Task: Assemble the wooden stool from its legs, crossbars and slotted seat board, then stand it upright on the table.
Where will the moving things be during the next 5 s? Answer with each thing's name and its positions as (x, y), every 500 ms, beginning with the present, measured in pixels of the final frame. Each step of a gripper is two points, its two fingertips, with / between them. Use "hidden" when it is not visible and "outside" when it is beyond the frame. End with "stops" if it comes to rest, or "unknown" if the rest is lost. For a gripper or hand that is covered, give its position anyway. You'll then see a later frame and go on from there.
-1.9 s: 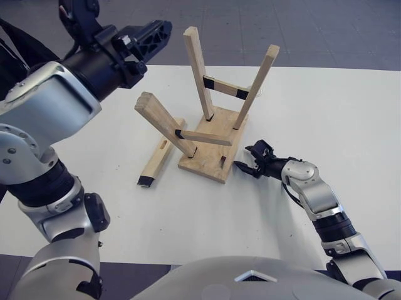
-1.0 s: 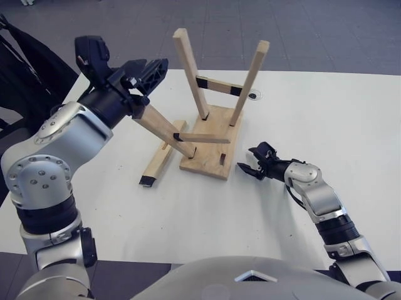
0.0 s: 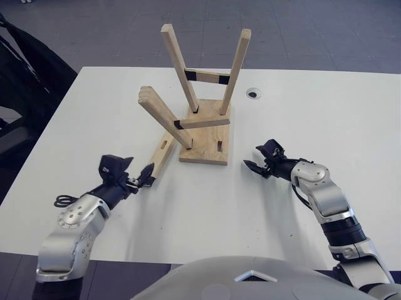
wooden leg with black tip: (162, 152) (163, 152) (147, 146) (78, 44) hidden (246, 32) (248, 40) (271, 47) (304, 73) (256, 109) (251, 114)
left gripper: (133, 157)/(154, 163) (144, 164)/(163, 172) (132, 164)/(147, 168) (94, 71)/(115, 71) (186, 12)/(205, 14) (213, 63)/(232, 74) (211, 70)/(227, 82) (184, 57)/(198, 72) (95, 44)/(113, 52) (153, 153)/(168, 163) (162, 153)/(176, 164)
right gripper: (243, 160)/(255, 148) (243, 161)/(255, 148) (246, 155)/(259, 143) (263, 95)/(278, 89) (266, 0)/(270, 0) (260, 1)/(245, 3) (247, 10)/(238, 17) (258, 42)/(252, 41) (263, 106)/(267, 95) (233, 130)/(237, 118) (228, 134)/(231, 120)

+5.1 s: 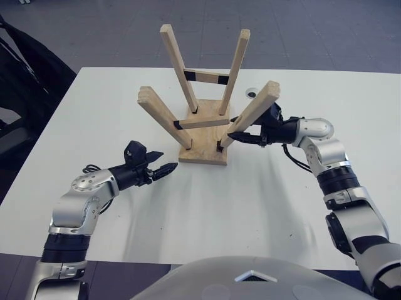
wooden stool frame: (197, 107) (204, 112) (219, 115) (217, 113) stops
wooden leg with black tip: (250, 115) (253, 125) (264, 126) (259, 123) (255, 123) (251, 124) (248, 124) (247, 125) (248, 126) stops
left gripper: (164, 153)/(178, 164) (163, 154)/(178, 163) (164, 156)/(179, 165) outside outside (233, 98)/(237, 117) (227, 93)/(232, 112) (221, 93)/(225, 113) (186, 96)/(192, 111) (125, 92)/(137, 97) (141, 112)/(150, 114)
right gripper: (227, 134)/(230, 121) (230, 145)/(233, 130) (240, 147)/(245, 133) (236, 144)/(242, 131) (233, 144)/(240, 130) (230, 144)/(238, 130) (228, 144)/(237, 129) (227, 146)/(236, 131) (227, 147)/(237, 132) stops

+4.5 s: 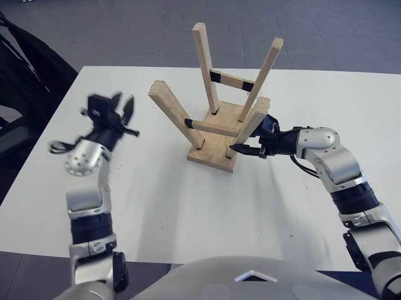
wooden stool frame: (216, 111) (217, 111) (222, 113) (220, 113) (221, 113) (223, 112) (223, 106) (223, 103) (226, 102) (229, 100) (229, 99)
wooden leg with black tip: (250, 127) (251, 127) (257, 127) (256, 127) (257, 128) (261, 126) (267, 114) (269, 108) (269, 110) stops
left gripper: (121, 92)/(133, 96) (143, 112)/(153, 115) (175, 120)/(184, 129) (162, 131)/(170, 136) (183, 140)/(189, 146) (188, 150)/(193, 154) (176, 143)/(182, 146) (176, 134)/(183, 135) (180, 135)/(187, 137) (173, 131)/(180, 133) (163, 32)/(175, 34)
right gripper: (229, 146)/(239, 133) (230, 147)/(240, 133) (236, 148)/(245, 134) (234, 148)/(243, 134) (239, 151)/(247, 136) (249, 150)/(256, 137) (296, 66)/(302, 58) (279, 21)/(283, 18) (249, 27)/(257, 24) (234, 39)/(247, 36) outside

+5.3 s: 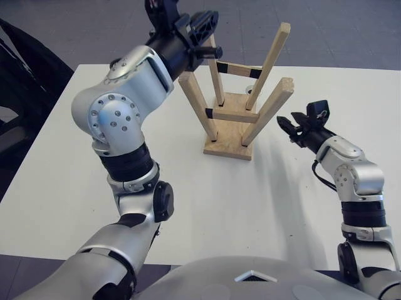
wooden stool frame: (229, 99) (229, 99) (224, 95) (224, 95) (217, 109) (214, 120) (216, 119) (224, 118) (227, 118) (226, 119) (227, 133)
wooden leg with black tip: (268, 111) (268, 111) (269, 99) (268, 100) (270, 102) (273, 98) (273, 93) (268, 89) (263, 86) (261, 87) (258, 106)
left gripper: (211, 11)/(218, 12) outside outside (122, 82)/(126, 82) (125, 92)/(130, 91) (138, 122)/(142, 121) (156, 135)/(160, 136) (174, 145)/(177, 148) (184, 150)/(188, 155) (189, 144)/(195, 153) (184, 147)/(190, 156)
right gripper: (277, 116)/(291, 112) (263, 133)/(275, 129) (262, 136)/(275, 131) (248, 126)/(260, 122) (247, 128)/(256, 122) (256, 129)/(261, 119) (270, 136)/(274, 125) (273, 142)/(276, 132) (268, 147)/(271, 135) (263, 154)/(268, 139) (268, 154)/(273, 140)

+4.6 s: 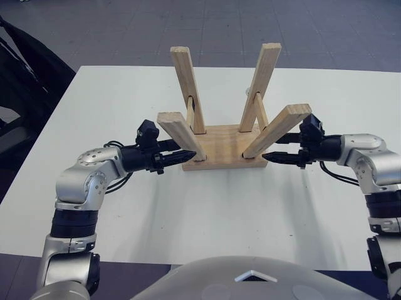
wooden stool frame: (226, 119) (227, 137) (222, 136) (215, 125) (215, 125) (217, 124) (218, 122) (226, 119) (230, 122) (230, 124) (229, 127)
wooden leg with black tip: (261, 87) (258, 111) (247, 121) (233, 122) (234, 123) (238, 123) (242, 124) (252, 128) (256, 129) (256, 131) (254, 132)
left gripper: (190, 142)/(197, 153) (183, 148)/(188, 157) (171, 137)/(175, 146) (160, 127)/(165, 139) (169, 157)/(181, 180) (171, 152)/(180, 169) (174, 148)/(179, 158) (179, 147)/(180, 150) (172, 143)/(176, 157) (186, 138)/(192, 157) (184, 147)/(187, 157)
right gripper: (262, 156)/(267, 139) (269, 153)/(275, 141) (277, 133)/(280, 122) (283, 116)/(283, 104) (282, 154)/(288, 135) (269, 152)/(276, 131) (257, 151)/(263, 127) (254, 155)/(261, 144) (259, 157)/(265, 145) (260, 160)/(267, 146) (263, 160)/(269, 146)

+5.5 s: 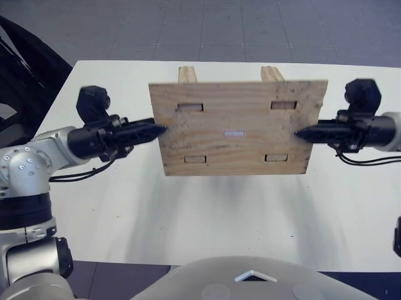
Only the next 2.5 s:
wooden stool frame: (236, 120) (226, 63) (235, 47) (237, 46) stops
wooden leg with black tip: (273, 114) (256, 61) (261, 45) (263, 43) stops
left gripper: (165, 121)/(168, 129) (168, 38)/(166, 32) outside outside (132, 41)/(151, 39) (140, 80)/(157, 78)
right gripper: (294, 133)/(299, 124) (277, 35)/(277, 41) outside outside (269, 0)/(278, 0) (307, 0)/(321, 0)

